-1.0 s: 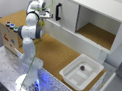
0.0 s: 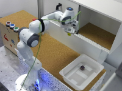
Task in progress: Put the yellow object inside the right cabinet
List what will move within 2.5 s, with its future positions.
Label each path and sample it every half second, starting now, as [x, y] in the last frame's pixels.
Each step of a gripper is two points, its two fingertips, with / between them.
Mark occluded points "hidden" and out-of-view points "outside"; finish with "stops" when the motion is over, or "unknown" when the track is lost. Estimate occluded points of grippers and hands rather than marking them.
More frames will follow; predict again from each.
small yellow block: [69, 34] [79, 35] [90, 37] [98, 38] [99, 39] [100, 39]
gripper: [71, 32]/[68, 31] [84, 35]/[81, 34] [94, 36]/[92, 35] [100, 37]/[97, 36] [100, 39]/[98, 38] [101, 38]/[96, 36]

